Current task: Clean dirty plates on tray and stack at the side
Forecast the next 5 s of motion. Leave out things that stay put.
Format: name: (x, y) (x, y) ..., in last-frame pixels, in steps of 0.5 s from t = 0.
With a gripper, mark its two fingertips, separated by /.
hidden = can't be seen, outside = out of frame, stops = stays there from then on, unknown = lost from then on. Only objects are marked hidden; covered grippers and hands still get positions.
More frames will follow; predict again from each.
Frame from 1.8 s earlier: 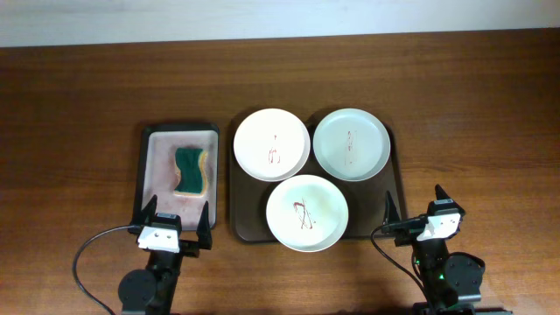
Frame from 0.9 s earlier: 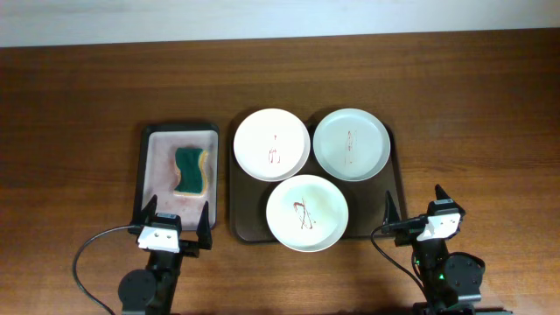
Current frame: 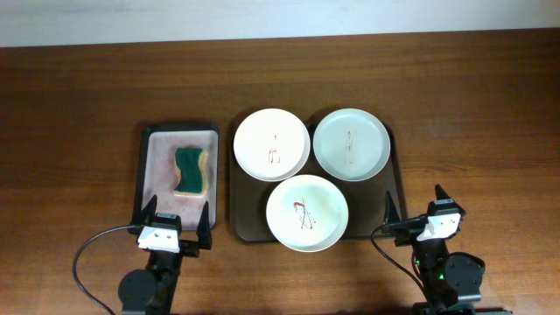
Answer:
green and yellow sponge: (190, 171) (190, 171) (190, 171) (190, 171) (190, 171) (190, 171) (191, 173) (192, 176) (195, 180) (198, 183) (197, 179)
robot's left gripper: (157, 197)/(204, 204) (157, 197)/(204, 204) (156, 200)/(203, 205) (147, 186)/(196, 190) (149, 154)/(197, 157) (165, 149)/(207, 151) (180, 171)/(207, 172) (193, 178)/(193, 178) (195, 181)/(195, 181) (199, 184)/(199, 184) (196, 177)/(196, 177)
robot's right gripper: (388, 192)/(434, 187) (388, 192)/(434, 187) (382, 196)/(426, 187) (382, 199)/(426, 191) (377, 186)/(419, 182) (365, 189)/(403, 184) (365, 189)/(403, 184) (364, 189)/(403, 184) (345, 206)/(366, 203) (343, 213)/(347, 213) (344, 210)/(344, 210)

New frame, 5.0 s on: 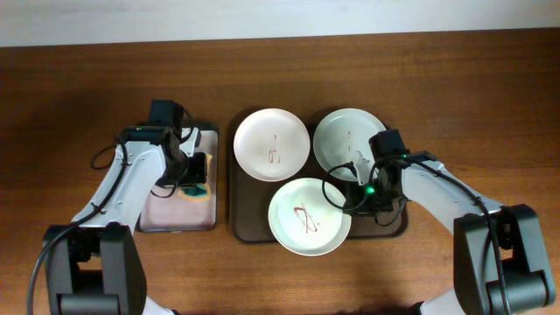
green and yellow sponge: (197, 179) hidden hidden hidden (203, 182) (208, 183) (230, 178) (266, 173) (279, 178) (292, 183) (306, 187)
cream white plate: (310, 216) (308, 208) (307, 205) stops
robot's left gripper: (196, 177)/(196, 177) (166, 143)/(166, 143) (170, 142)/(170, 142) (175, 153)/(175, 153) (199, 183)/(199, 183) (210, 187)/(210, 187) (208, 159)/(208, 159) (294, 187)/(294, 187) (311, 206)/(311, 206) (292, 206)/(292, 206) (303, 188)/(303, 188)

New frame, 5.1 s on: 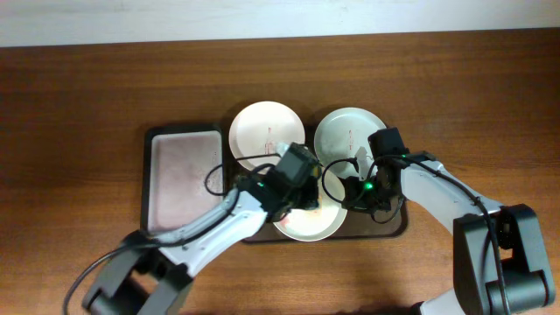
green and yellow sponge: (310, 187) (308, 199) (279, 183) (222, 179) (213, 181) (204, 183) (202, 189) stops
cream white plate: (307, 202) (308, 202) (307, 201) (309, 199) (316, 186) (324, 173) (325, 166) (324, 164) (321, 159) stops
robot's left gripper: (310, 190)/(310, 190) (304, 201)/(304, 201) (279, 189)/(279, 189) (211, 175)/(211, 175) (197, 177)/(197, 177) (196, 183)/(205, 183) (189, 197)/(209, 196) (198, 197)/(200, 197) (185, 177)/(214, 177) (200, 178)/(200, 178) (189, 181)/(210, 181)
robot's right gripper: (343, 206)/(344, 206) (344, 207)/(344, 207) (340, 205)/(347, 206) (341, 208)/(341, 208) (376, 178)/(377, 178) (372, 168)/(372, 168) (364, 160)/(364, 160) (364, 159)/(364, 159) (362, 154)/(362, 153) stops

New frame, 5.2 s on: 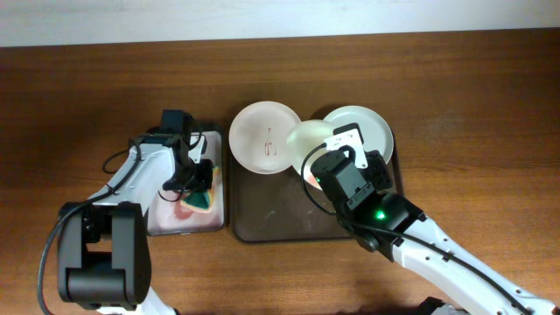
cream white plate: (321, 156) (384, 146) (436, 160) (442, 175) stops
pale pink plate: (267, 137) (267, 137) (267, 137) (267, 137) (267, 137) (267, 137) (267, 146) (269, 173) (271, 193) (274, 192) (277, 187)
robot's right gripper: (362, 151)/(362, 151) (422, 159)/(422, 159) (478, 196)/(478, 196) (453, 175)/(462, 186) (353, 135)/(373, 137) (298, 140)/(317, 135) (293, 142)/(301, 141) (303, 167)/(304, 167) (304, 190)/(312, 190) (312, 183)/(313, 182) (313, 184)/(313, 184)

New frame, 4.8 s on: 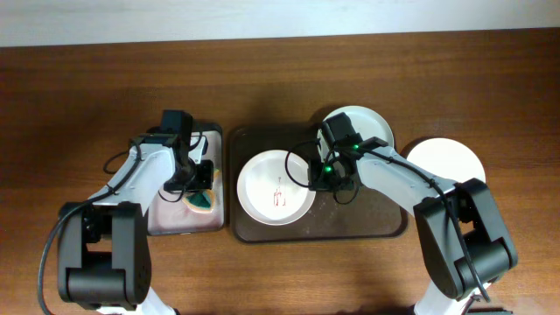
green and yellow sponge: (201, 192) (191, 168) (185, 154) hidden (203, 164) (220, 163) (258, 171) (279, 182) (264, 180) (236, 167) (204, 180)
robot's left gripper: (202, 185)/(202, 185) (197, 160)/(197, 160) (176, 140)/(176, 140) (175, 137)/(175, 137) (193, 145)/(193, 145) (215, 164)/(215, 164) (264, 167)/(264, 167) (285, 183)/(285, 183) (259, 182)/(259, 182) (229, 163)/(229, 163) (196, 177)/(196, 177)
robot's right gripper: (313, 183)/(313, 183) (313, 184)/(313, 184) (313, 184)/(313, 184) (313, 184)/(313, 184) (313, 184)/(313, 184) (313, 185)/(313, 185) (313, 185)/(313, 185) (314, 185)/(314, 185) (313, 185)/(314, 185) (313, 188)/(314, 188) (325, 175)/(325, 175)

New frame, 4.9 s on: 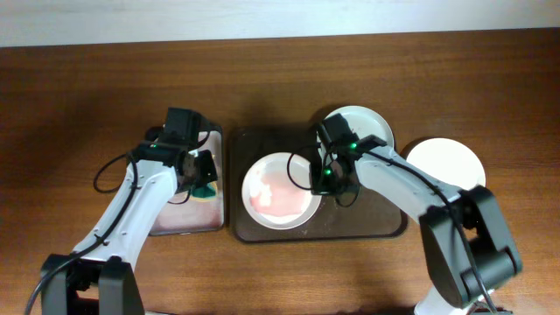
green and yellow sponge: (205, 179) (203, 185) (203, 190) stops
pale pink plate: (282, 191) (303, 166) (303, 145) (302, 133) (342, 132) (429, 137) (438, 160) (444, 173) stops
pale blue plate: (354, 142) (354, 142) (354, 142) (354, 142) (354, 142) (354, 142) (354, 142) (354, 142) (354, 142) (345, 152) (330, 172)
robot's left gripper: (199, 175)/(199, 175) (197, 182)/(197, 182) (199, 188)/(199, 188) stops
robot's right gripper: (320, 186)/(320, 186) (350, 152)/(350, 152) (335, 137)/(335, 137) (337, 132)/(337, 132) (378, 136)/(378, 136) (464, 163)/(464, 163) (480, 179)/(488, 189) (433, 143)/(448, 151) (386, 156)/(399, 160) (378, 163)/(378, 163) (357, 176)/(368, 179)

